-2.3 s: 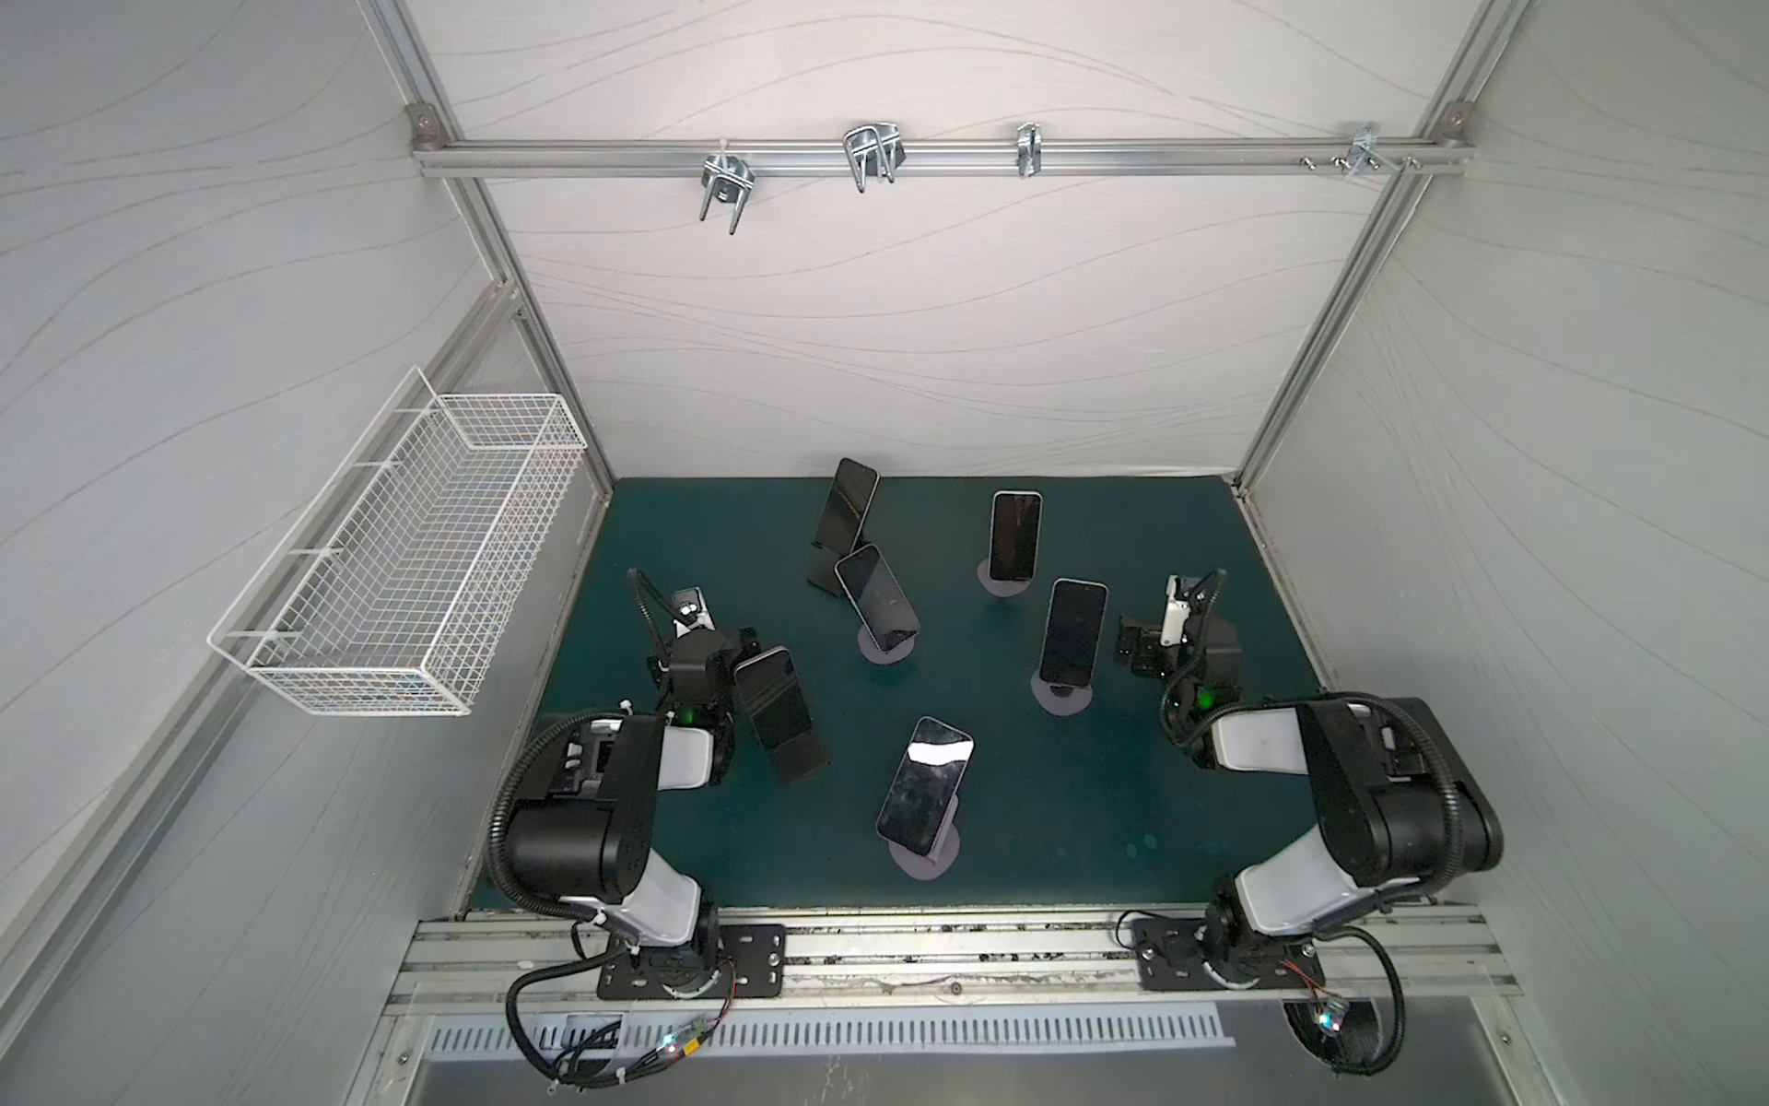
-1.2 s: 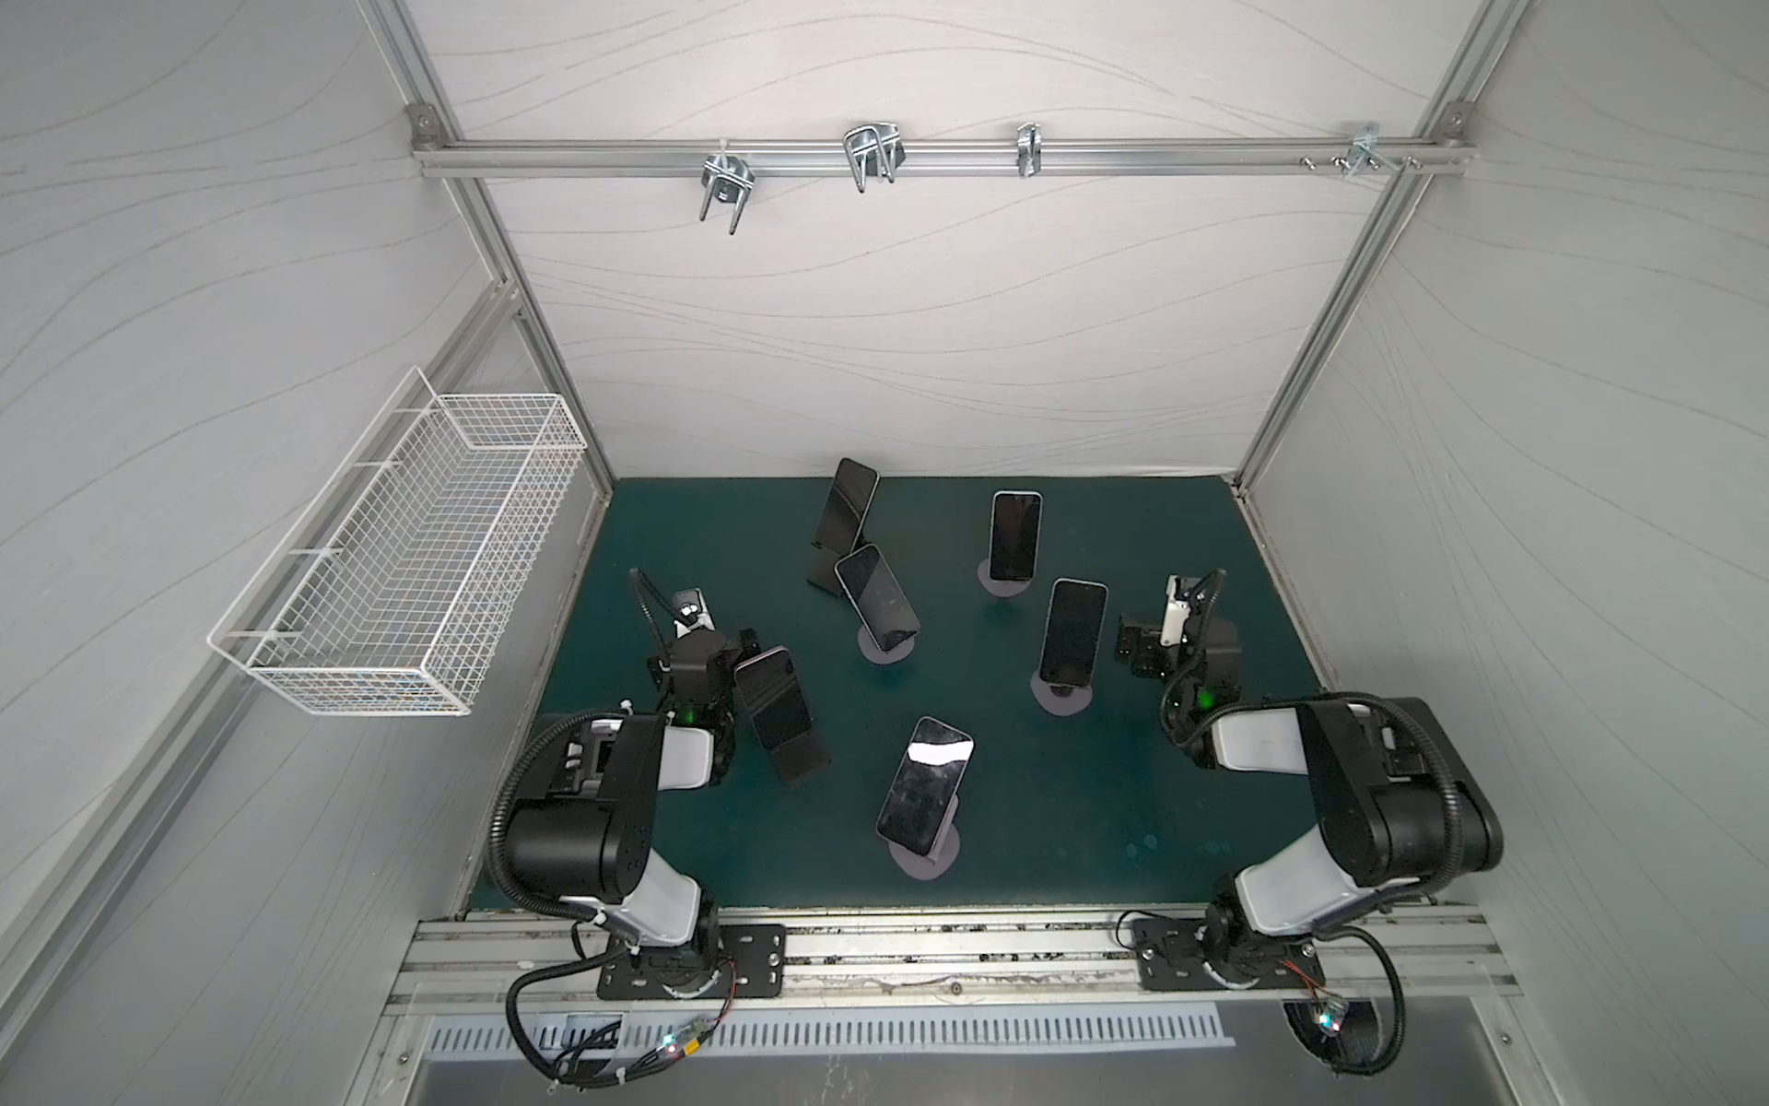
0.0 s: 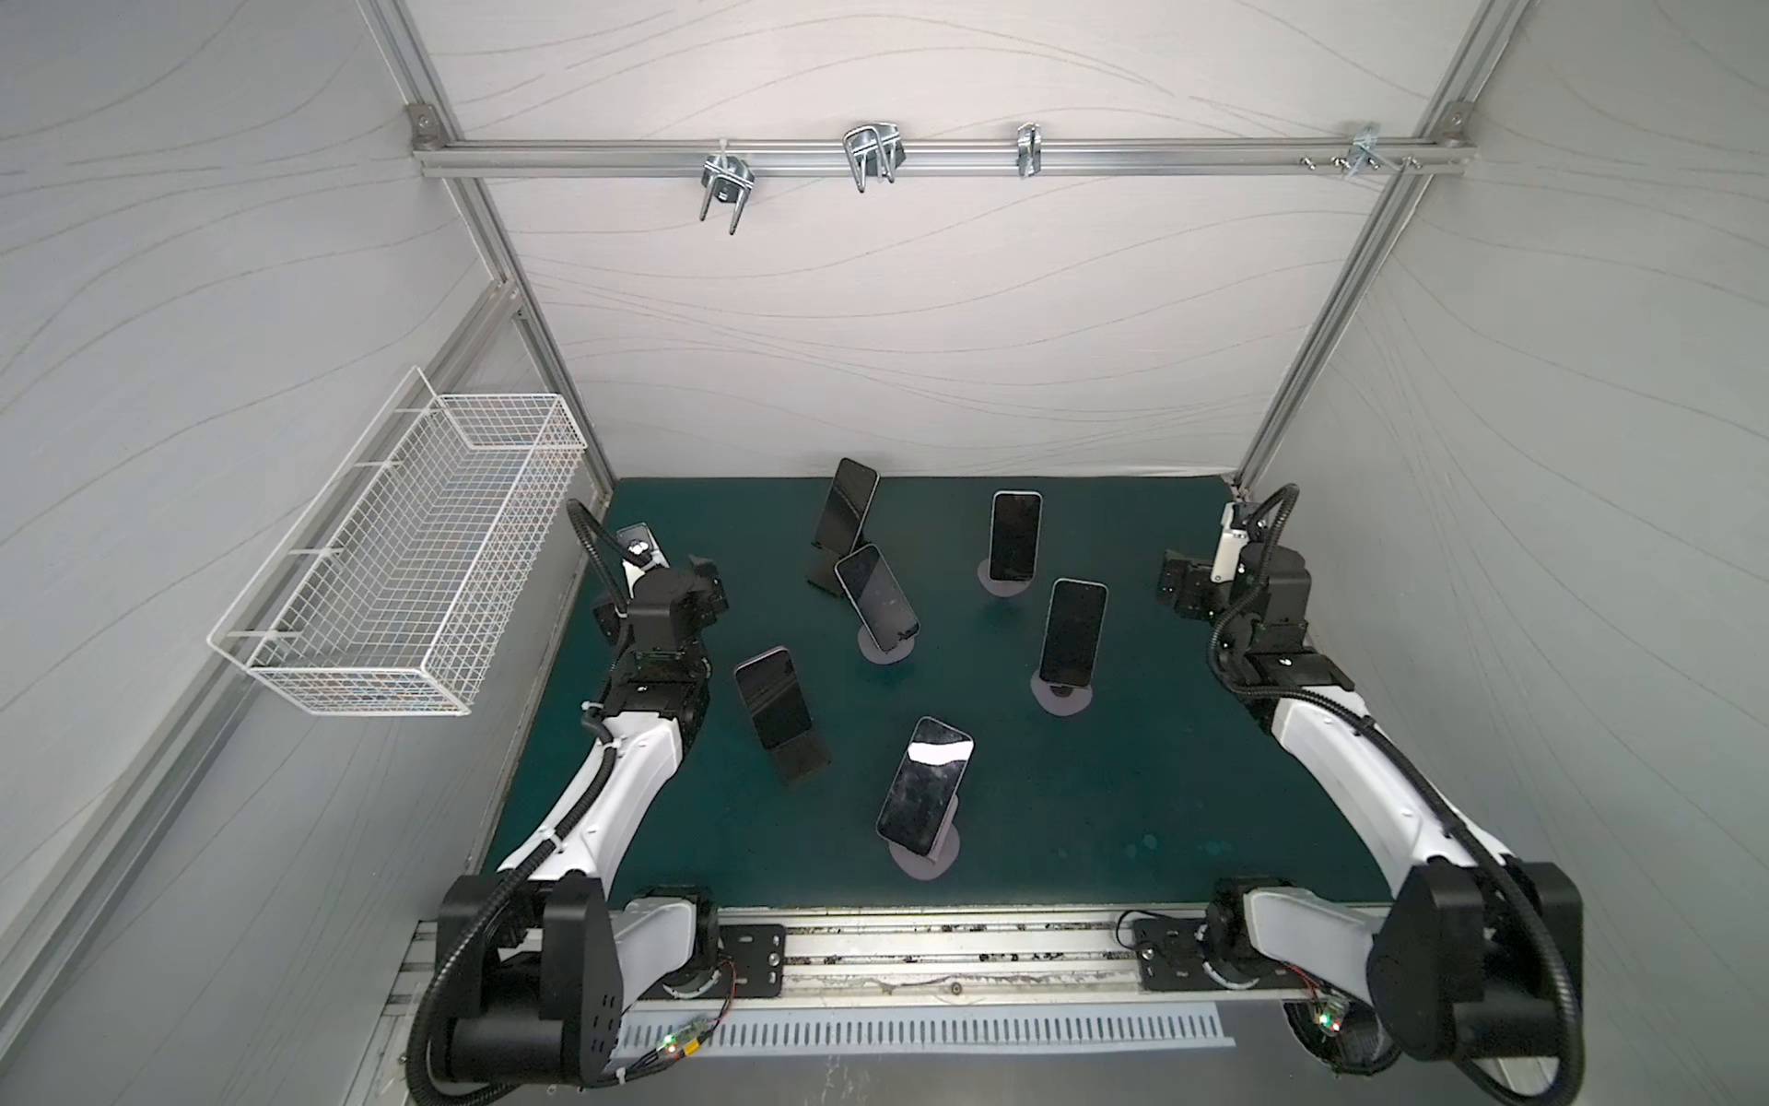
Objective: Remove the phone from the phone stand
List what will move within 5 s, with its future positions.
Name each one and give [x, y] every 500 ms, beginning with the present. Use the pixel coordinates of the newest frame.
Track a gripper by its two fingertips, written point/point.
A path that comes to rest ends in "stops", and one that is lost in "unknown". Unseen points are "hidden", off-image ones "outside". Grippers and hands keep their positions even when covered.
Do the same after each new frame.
left gripper: [713, 567]/[688, 564] [737, 556]/[722, 575] [778, 598]/[769, 638] [824, 667]/[804, 717] [860, 696]/[836, 741] [893, 724]/[865, 760] [893, 708]/[865, 741] [939, 699]/[916, 736] [972, 679]/[948, 720] [985, 684]/[958, 725] [989, 693]/[962, 731]
right gripper: [1166, 559]/[1161, 589] [1176, 542]/[1172, 578] [1139, 552]/[1138, 592] [1068, 575]/[1073, 619] [1082, 612]/[1088, 657] [1103, 655]/[1108, 700] [1078, 647]/[1086, 691] [1078, 638]/[1084, 682] [1076, 636]/[1081, 680] [1066, 623]/[1070, 667] [1050, 625]/[1053, 669]

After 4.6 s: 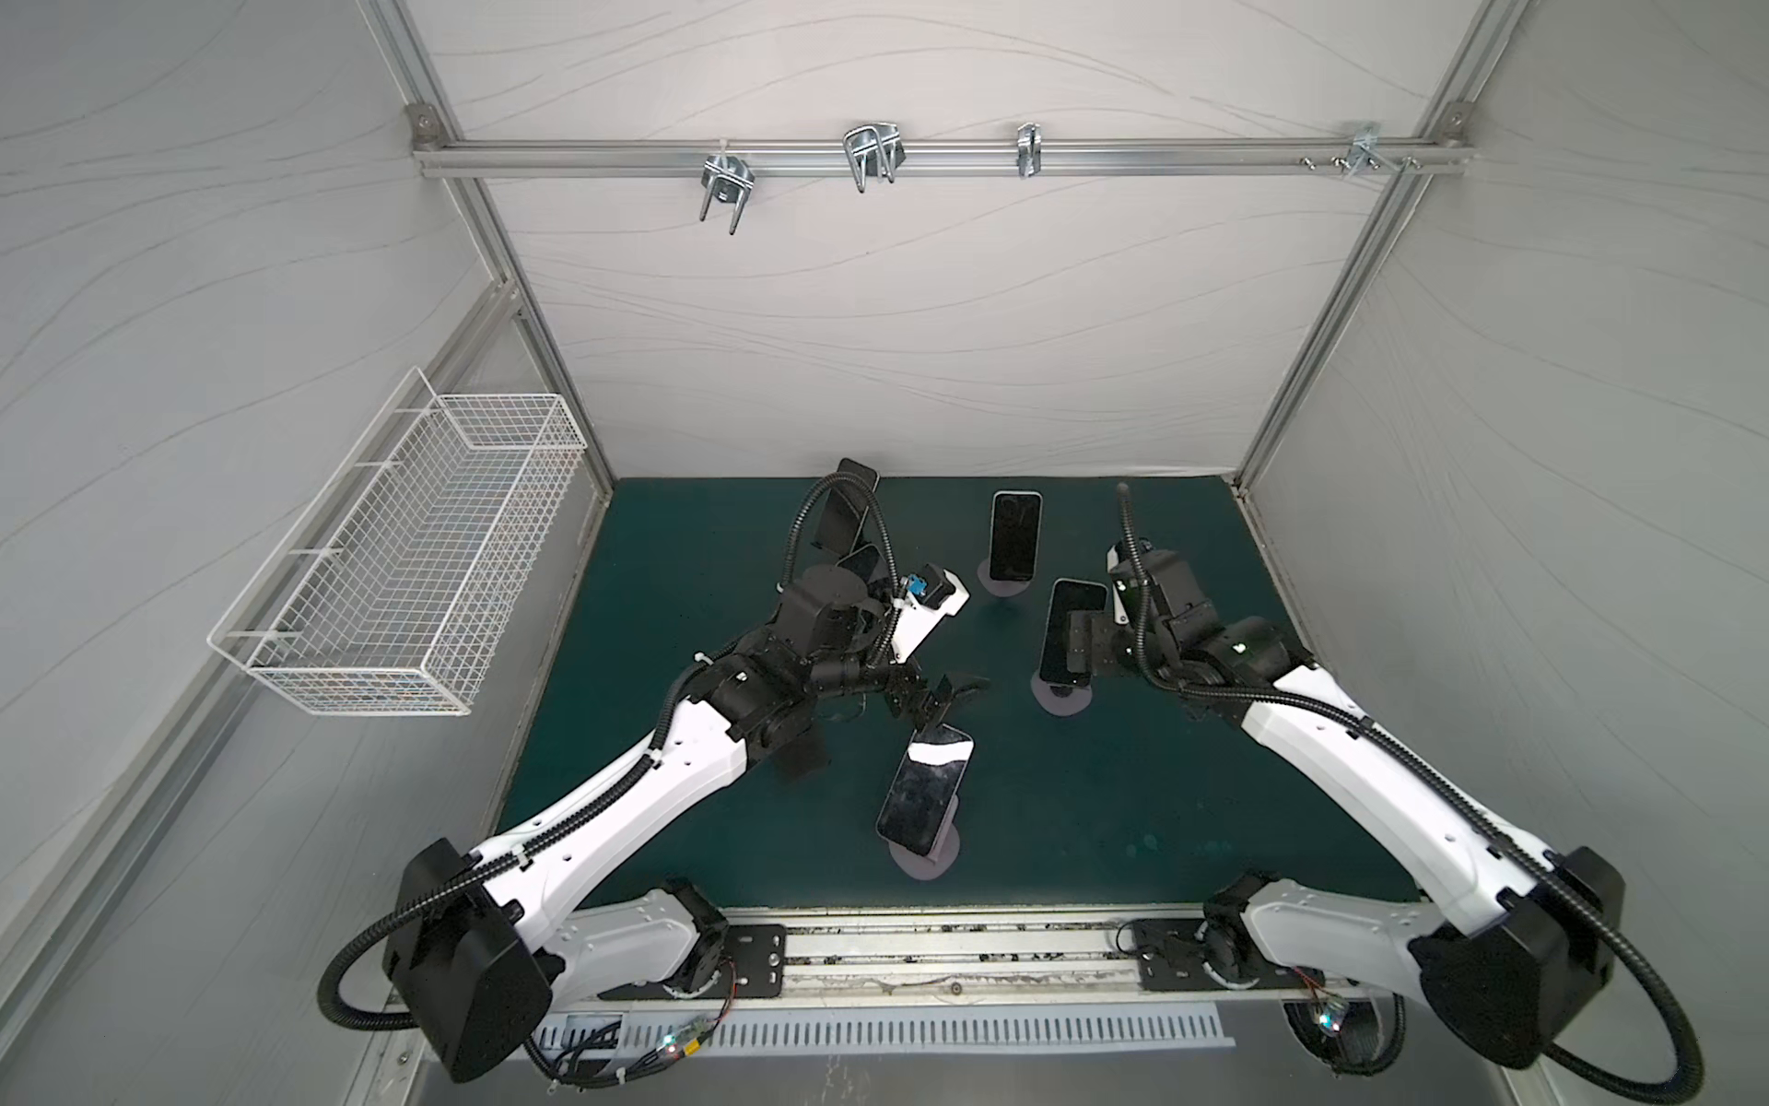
left gripper: [987, 686]/[959, 727] [988, 699]/[962, 735] [983, 720]/[962, 750] stops
right gripper: [1064, 619]/[1067, 664] [1049, 623]/[1052, 668] [1044, 619]/[1050, 662] [1041, 620]/[1054, 656] [1035, 623]/[1068, 649] [1032, 626]/[1080, 644] [1035, 629]/[1087, 644] stops

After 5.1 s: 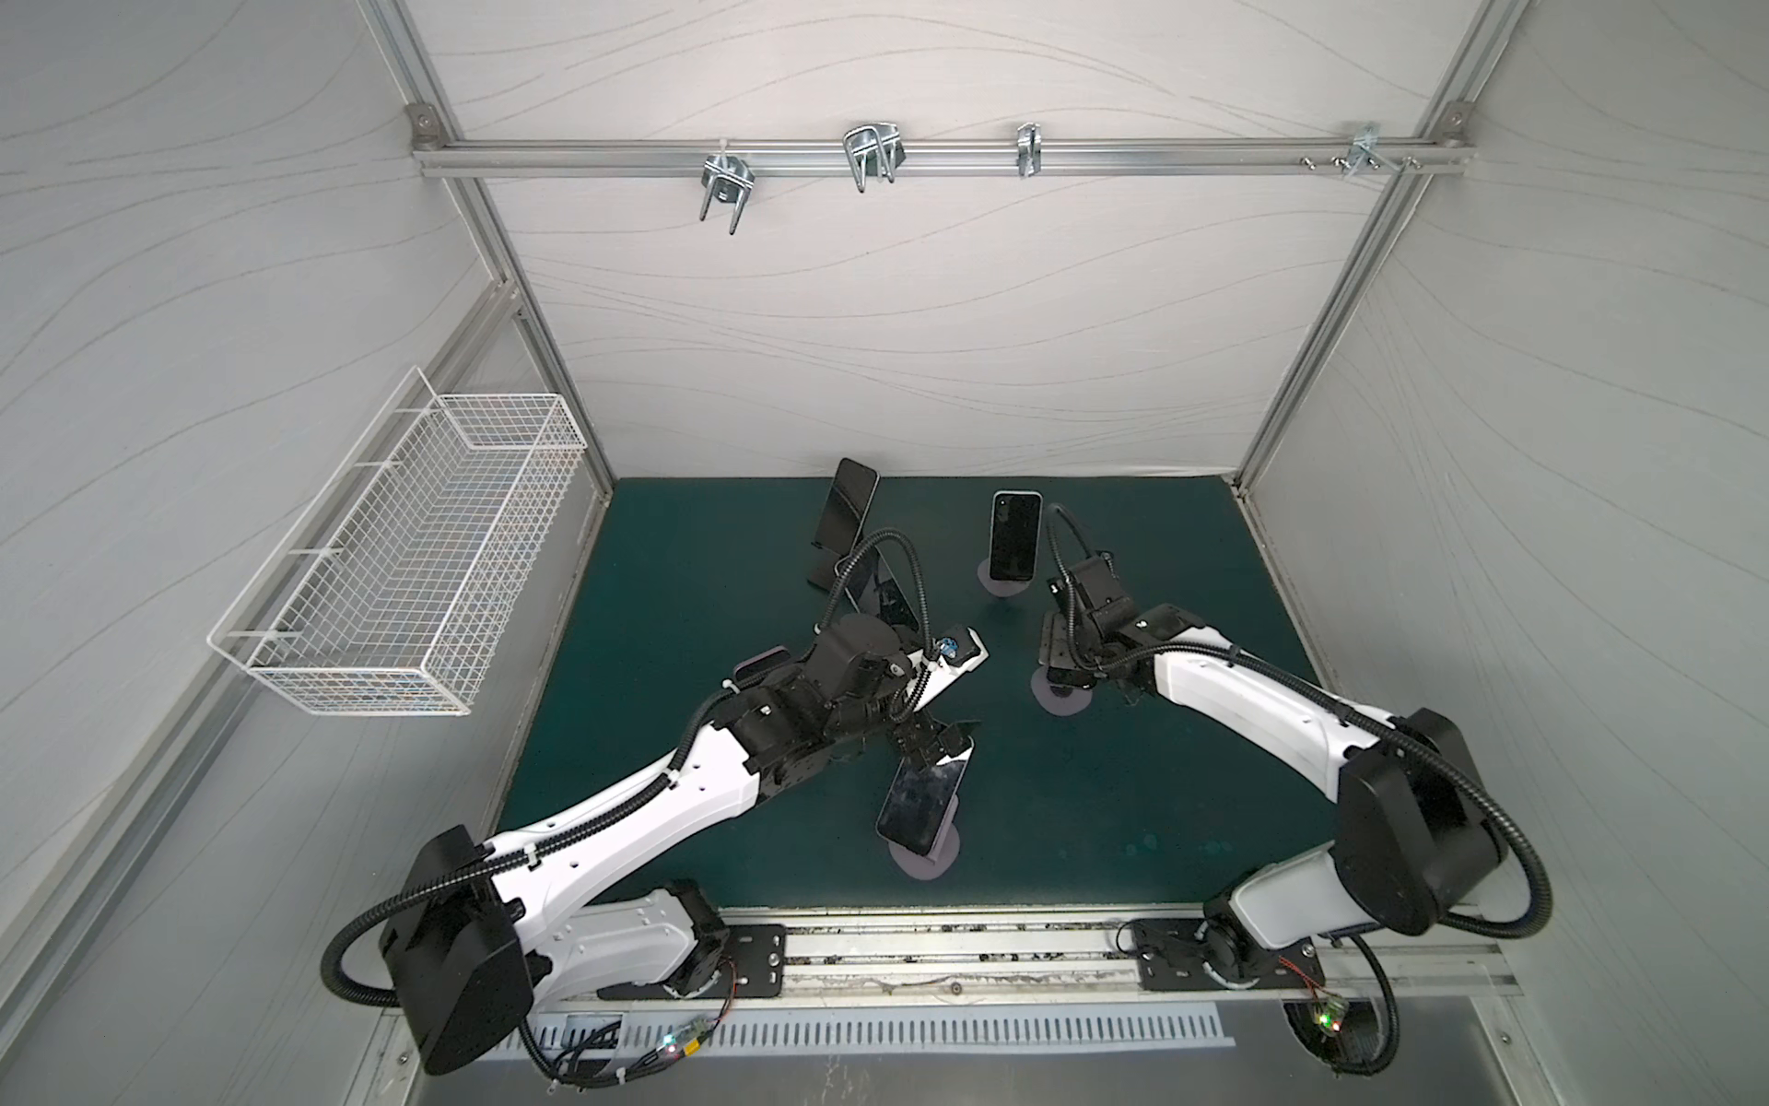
black smartphone: [1072, 633] [1072, 633] [1073, 632] [1081, 632] [1094, 635] [1117, 678] [1131, 756] [1123, 803] [1093, 814] [1059, 811] [1039, 808]
left gripper: [981, 724]/[962, 752] [981, 723]/[962, 751] [981, 721]/[962, 749] [992, 721]/[971, 753] [1019, 727]/[995, 762] [1055, 774]/[1032, 808] [1095, 831]/[1073, 862] [1092, 853]/[1069, 882] [1044, 853]/[1019, 878] [987, 846]/[959, 867] [960, 841]/[928, 859]
right gripper: [1045, 633]/[1100, 641] [1045, 633]/[1100, 641] [1046, 633]/[1101, 641] [1052, 636]/[1108, 643] [1064, 641]/[1121, 648] [1086, 685]/[1146, 690] [1101, 758]/[1161, 761] [1093, 801]/[1154, 802] [1063, 808]/[1124, 808] [1028, 806]/[1089, 806] [1009, 802]/[1069, 802]

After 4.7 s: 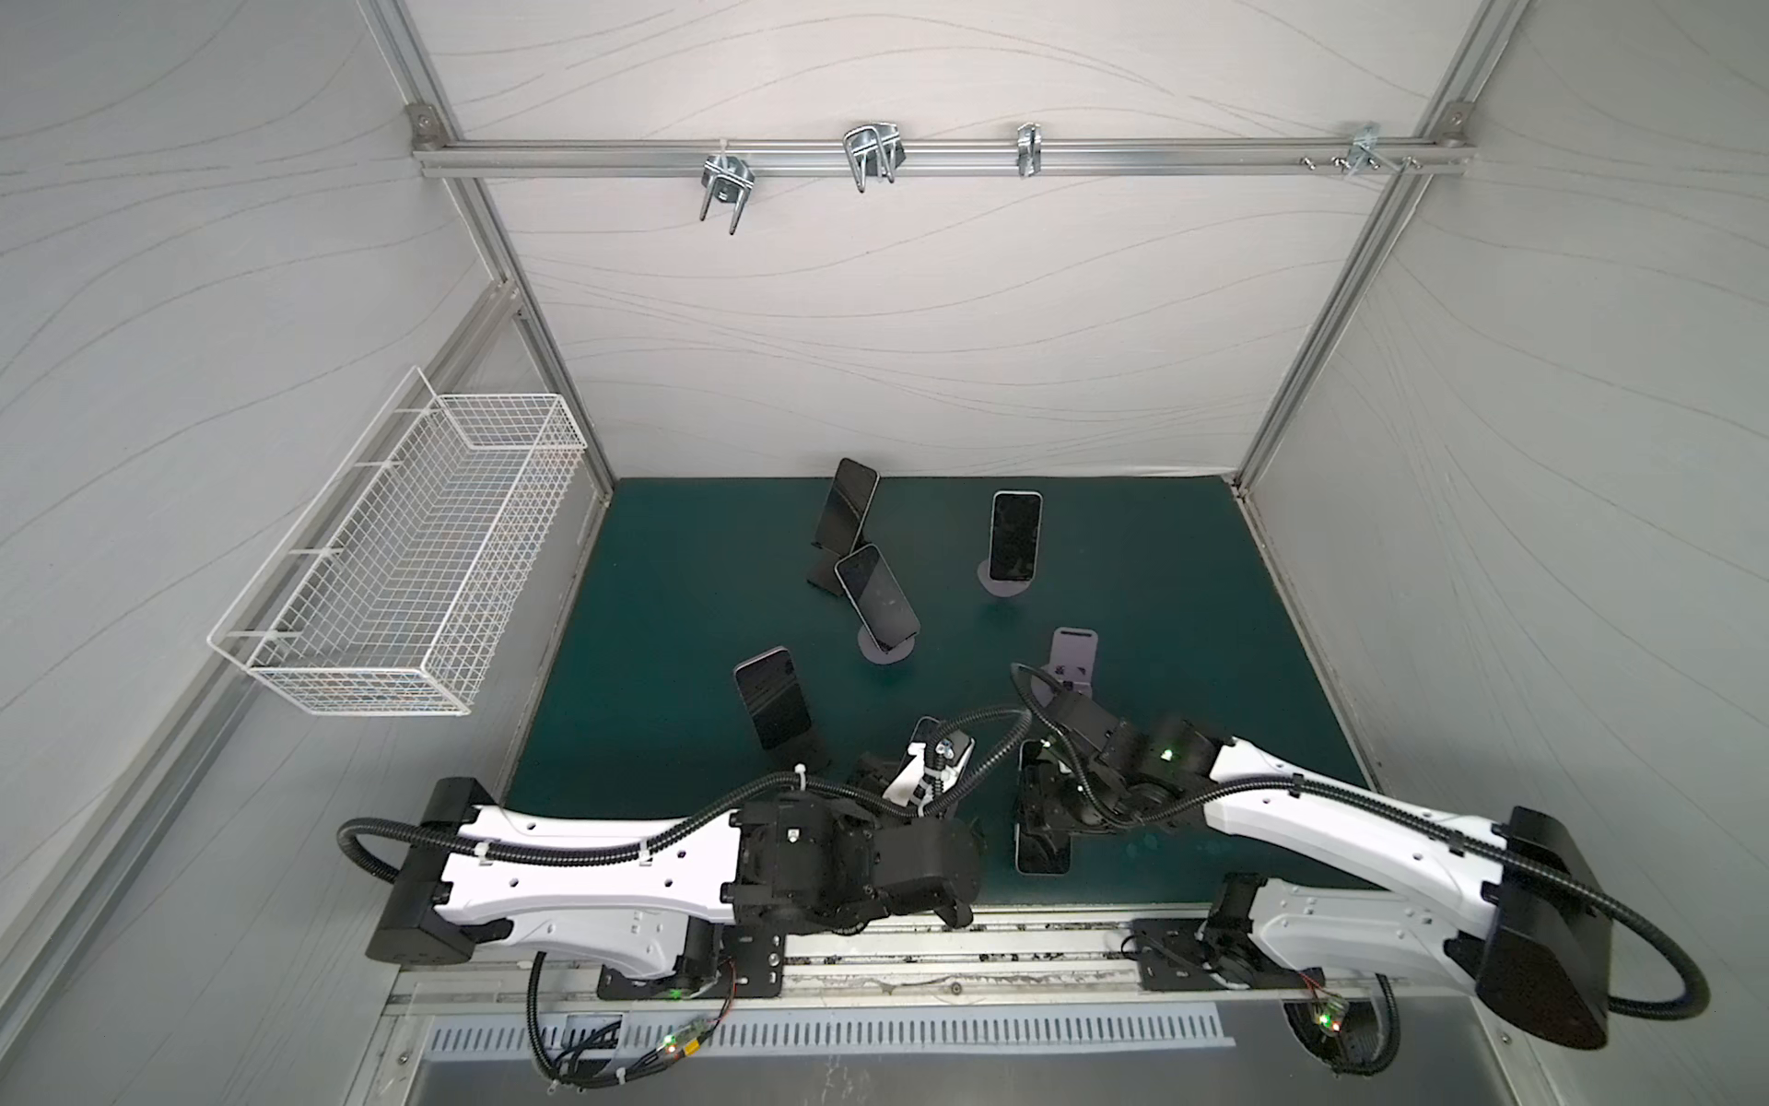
left gripper: [965, 843]/[934, 863] [957, 840]/[924, 856] [950, 836]/[914, 850] [948, 835]/[912, 849] [946, 834]/[909, 848] [940, 832]/[901, 845] [927, 830]/[887, 841] [915, 828]/[873, 837] [906, 825]/[865, 833] [909, 822]/[866, 826] [916, 819]/[870, 814]
right gripper: [1014, 805]/[1075, 805] [1006, 801]/[1065, 801] [997, 797]/[1055, 797] [993, 790]/[1050, 790] [995, 790]/[1051, 790] [994, 793]/[1053, 793] [990, 791]/[1054, 792] [986, 789]/[1055, 791] [992, 780]/[1058, 786] [1019, 766]/[1064, 782] [1038, 765]/[1066, 789]

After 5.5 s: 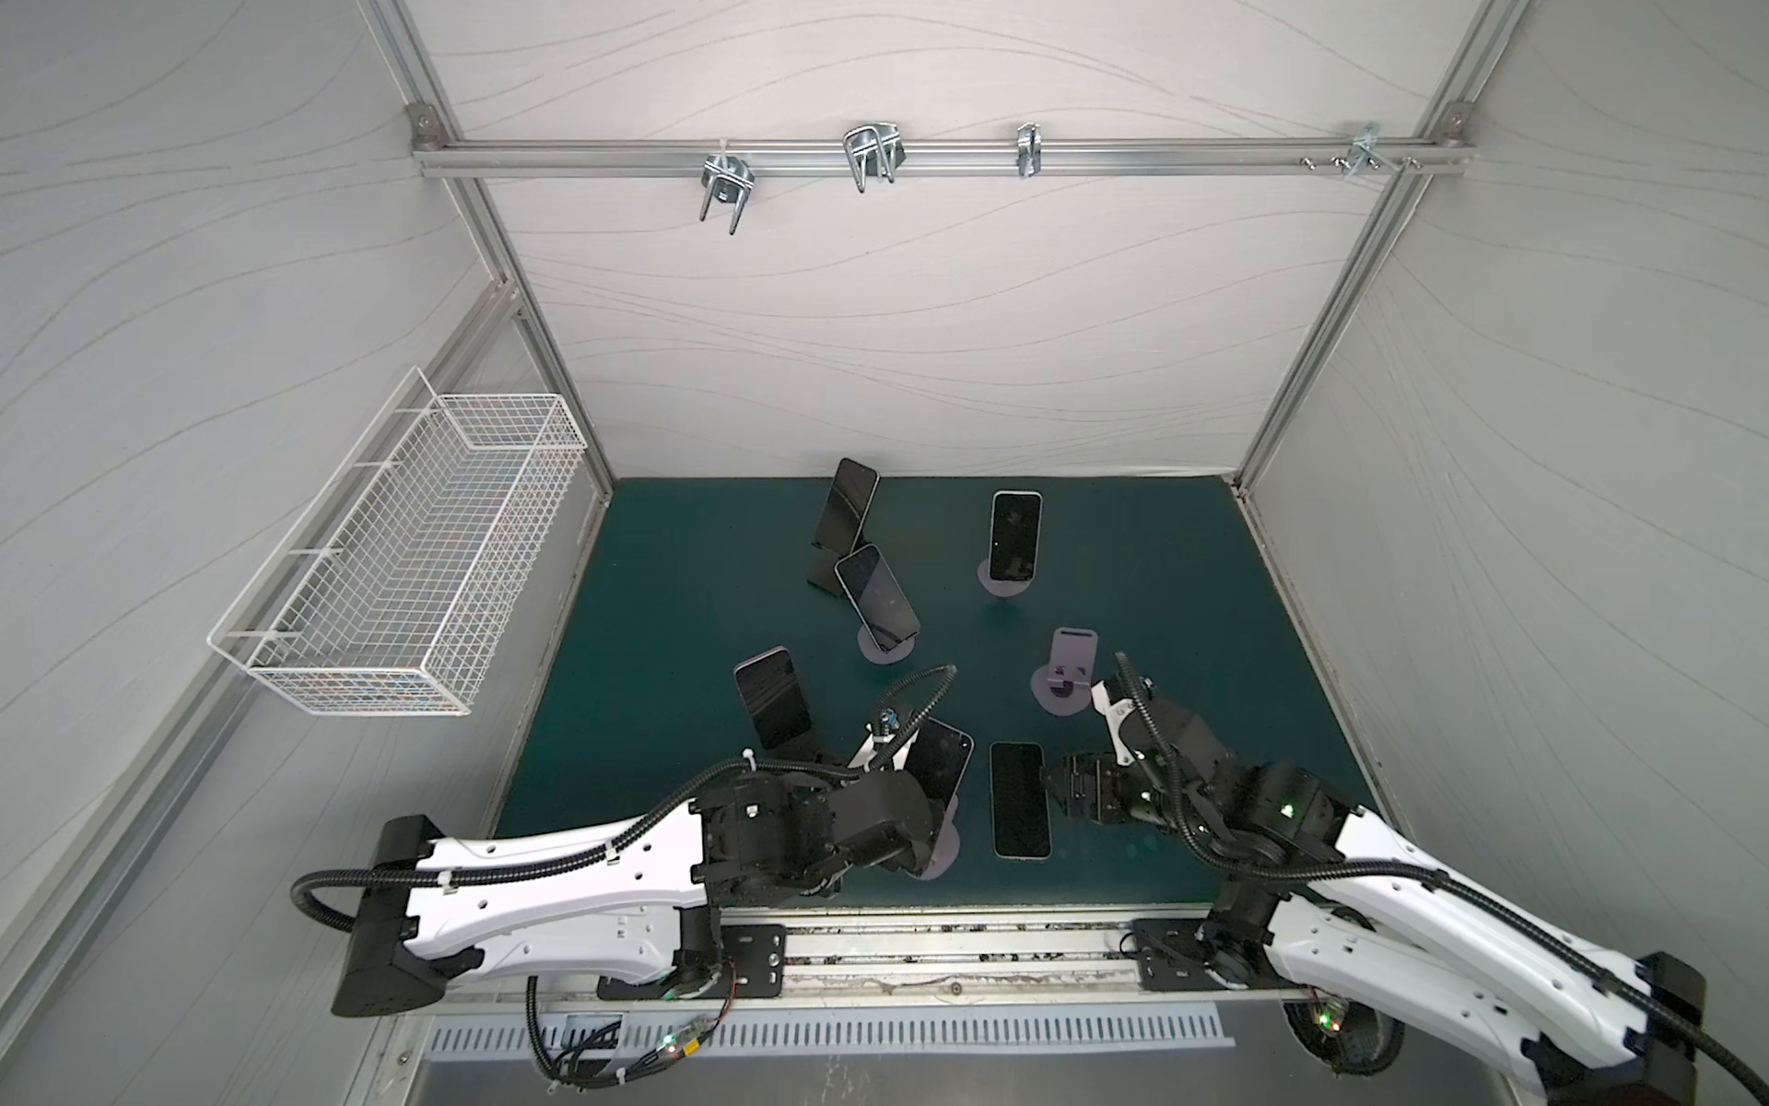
left gripper: [923, 816]/[874, 802] [915, 813]/[862, 791] [913, 817]/[861, 794] [931, 817]/[874, 790] [953, 813]/[891, 784] [962, 813]/[898, 782] [965, 812]/[900, 782] [963, 808]/[897, 779] stops
right gripper: [1045, 771]/[1064, 799] [1025, 782]/[1059, 813] stops

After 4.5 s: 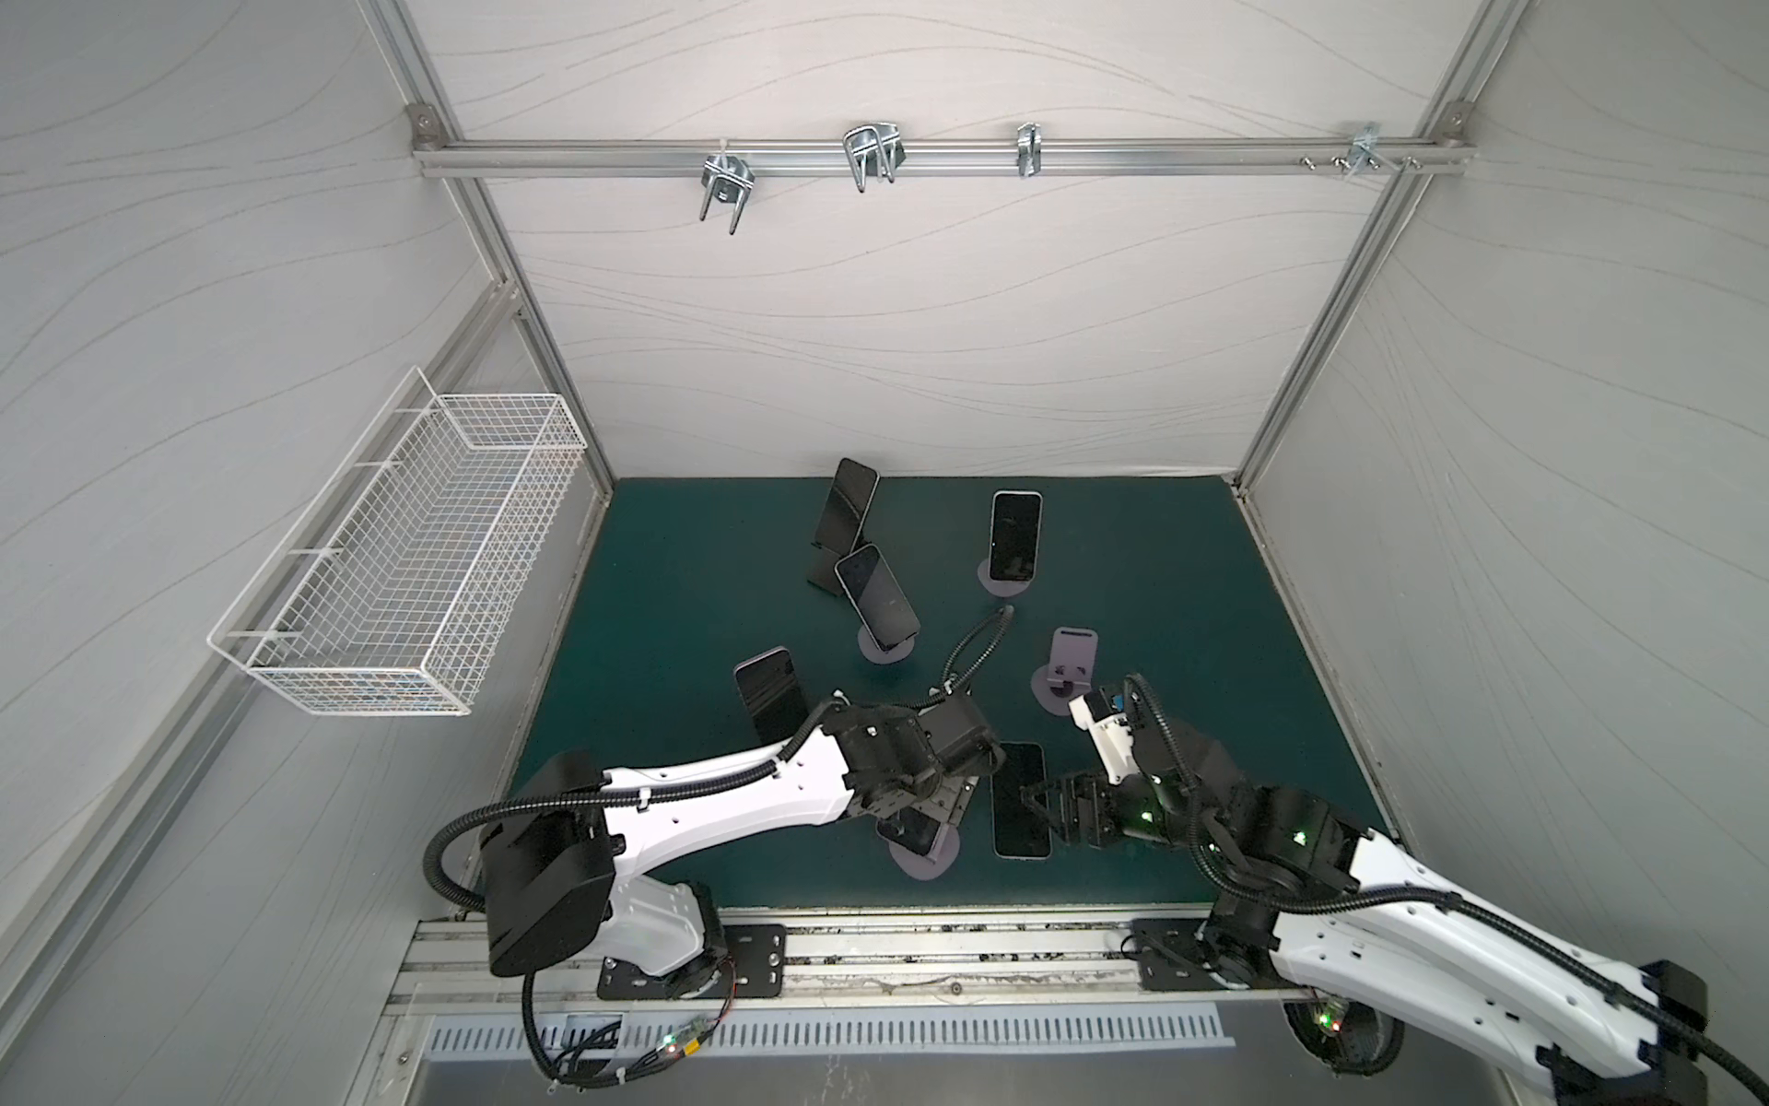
black smartphone with silver edge: [926, 785] [926, 784] [926, 782] [950, 738] [976, 697] [981, 680] stops
left gripper: [954, 799]/[898, 774] [954, 798]/[898, 773] [954, 796]/[898, 771] [980, 752]/[923, 727] [1005, 711]/[948, 686] [1009, 692]/[956, 669] stops
right gripper: [1017, 794]/[1056, 827] [1020, 791]/[1059, 824] [1023, 788]/[1061, 821] [1043, 771]/[1077, 812] [1060, 758]/[1090, 805] [1055, 760]/[1085, 802] [1042, 749]/[1070, 786] [1033, 744]/[1062, 780] stops

